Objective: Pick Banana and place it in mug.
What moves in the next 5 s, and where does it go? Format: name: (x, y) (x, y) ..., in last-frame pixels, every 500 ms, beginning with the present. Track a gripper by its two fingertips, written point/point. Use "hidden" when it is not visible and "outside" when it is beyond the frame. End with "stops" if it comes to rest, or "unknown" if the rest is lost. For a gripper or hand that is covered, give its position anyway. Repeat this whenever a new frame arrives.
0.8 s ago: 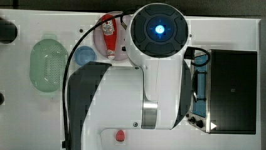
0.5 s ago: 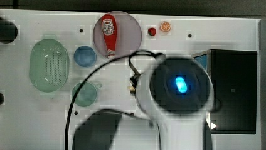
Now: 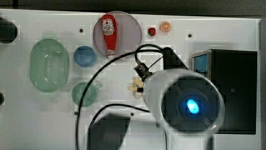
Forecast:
peeled toy banana: (137, 88) hidden hidden hidden hidden hidden hidden (96, 95) hidden hidden hidden
gripper: (162, 96)/(144, 75) (146, 98)/(130, 88) (149, 98)/(133, 94) (149, 92)/(134, 90) (145, 94)/(137, 92) (142, 86)/(134, 85) (137, 86)/(127, 84) (108, 95)/(97, 92) (86, 102)/(77, 98) (87, 107)/(74, 101) (92, 105)/(75, 96)

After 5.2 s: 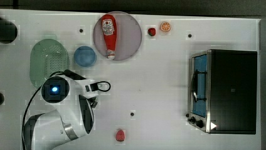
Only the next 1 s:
gripper: (91, 102)/(73, 93) (114, 88)/(97, 73) (165, 94)/(148, 69)

